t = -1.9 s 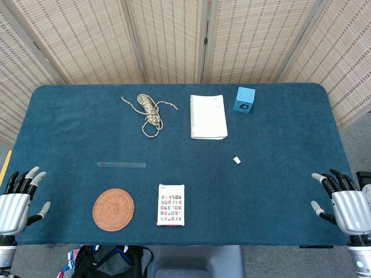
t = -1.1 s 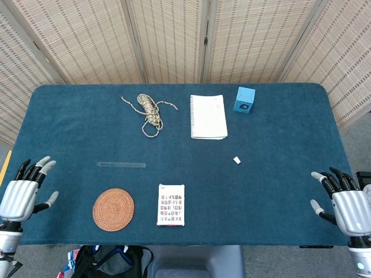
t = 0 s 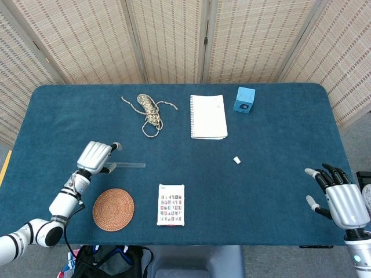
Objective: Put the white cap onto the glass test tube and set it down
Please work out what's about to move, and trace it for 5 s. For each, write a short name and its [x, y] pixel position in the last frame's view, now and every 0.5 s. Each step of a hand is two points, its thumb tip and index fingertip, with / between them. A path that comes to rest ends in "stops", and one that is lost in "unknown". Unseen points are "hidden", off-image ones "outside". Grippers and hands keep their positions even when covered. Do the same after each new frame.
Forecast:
left robot hand: [115, 164]/[121, 148] [123, 165]/[125, 155] [126, 168]/[128, 160] [127, 169]/[129, 161] [128, 169]/[129, 161] [128, 169]/[130, 162] [128, 168]/[129, 162] [131, 168]/[132, 161] [133, 170]/[134, 163] [134, 172]/[135, 165] [134, 175]/[135, 167]
right robot hand: [307, 196]/[305, 170] [308, 196]/[306, 169] [309, 195]/[307, 170] [311, 196]/[309, 170] [313, 196]/[311, 170] [314, 196]/[313, 170] [313, 194]/[311, 169] [305, 183]/[299, 163] [282, 171]/[272, 157] [255, 162]/[245, 153] [239, 163]/[233, 156]

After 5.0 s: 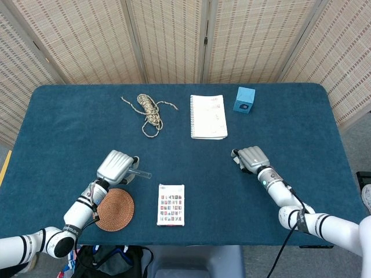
small white cap: [237, 160] [237, 160] [240, 164] [243, 165] [244, 165] [244, 165] [244, 165] [244, 165] [244, 165] [243, 163] [235, 159]
left robot hand: [134, 175]/[135, 167] [133, 176]/[134, 169] [135, 177]/[136, 170] [135, 178]/[137, 171] [137, 179]/[138, 172] [138, 180]/[139, 173] [137, 181]/[138, 173] [137, 181]/[138, 174] [136, 181]/[138, 174] [138, 179]/[139, 172] [144, 173]/[145, 165]
right robot hand: [239, 163]/[233, 156] [239, 163]/[234, 157] [243, 166]/[238, 161] [250, 164]/[244, 158] [255, 165]/[248, 155] [252, 168]/[248, 155] [247, 169]/[244, 160] [245, 168]/[244, 161] [244, 168]/[243, 162] [243, 166]/[242, 160] [236, 163]/[234, 155]

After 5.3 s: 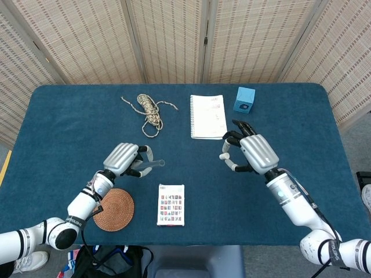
glass test tube: [140, 166] [147, 169] [156, 170] [162, 171] [163, 171] [161, 172] [161, 173] [161, 174] [162, 174] [161, 173] [149, 167]
small white cap: [224, 156] [205, 162] [194, 163] [190, 164] [190, 164] [188, 166] [187, 166] [187, 167] [187, 167] [186, 168] [175, 168]
left robot hand: [151, 169]/[151, 160] [158, 170]/[158, 162] [166, 171]/[166, 163] [172, 173]/[172, 165] [173, 173]/[173, 165] [173, 173]/[173, 165] [173, 174]/[173, 166] [174, 175]/[174, 167] [174, 175]/[174, 167] [172, 175]/[172, 167] [159, 171]/[159, 163]
right robot hand: [226, 160]/[224, 152] [207, 166]/[204, 158] [196, 167]/[193, 159] [192, 168]/[189, 159] [192, 169]/[190, 160] [190, 170]/[187, 162] [190, 170]/[187, 162] [188, 170]/[186, 163] [188, 170]/[186, 163] [191, 174]/[185, 160] [205, 169]/[200, 152]

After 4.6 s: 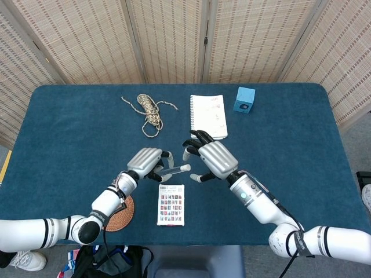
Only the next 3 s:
glass test tube: [161, 173] [146, 166] [138, 162] [139, 161] stops
small white cap: [185, 168] [172, 168] [163, 167] [163, 165] stops
left robot hand: [172, 175]/[172, 167] [155, 170]/[156, 163] [147, 167]/[148, 160] [148, 166]/[150, 159] [147, 165]/[149, 154] [121, 164]/[124, 150] [79, 174]/[80, 158]
right robot hand: [191, 175]/[185, 159] [209, 168]/[204, 150] [221, 164]/[217, 145] [229, 162]/[225, 144] [239, 161]/[236, 143] [268, 161]/[264, 149] [299, 173]/[296, 163]

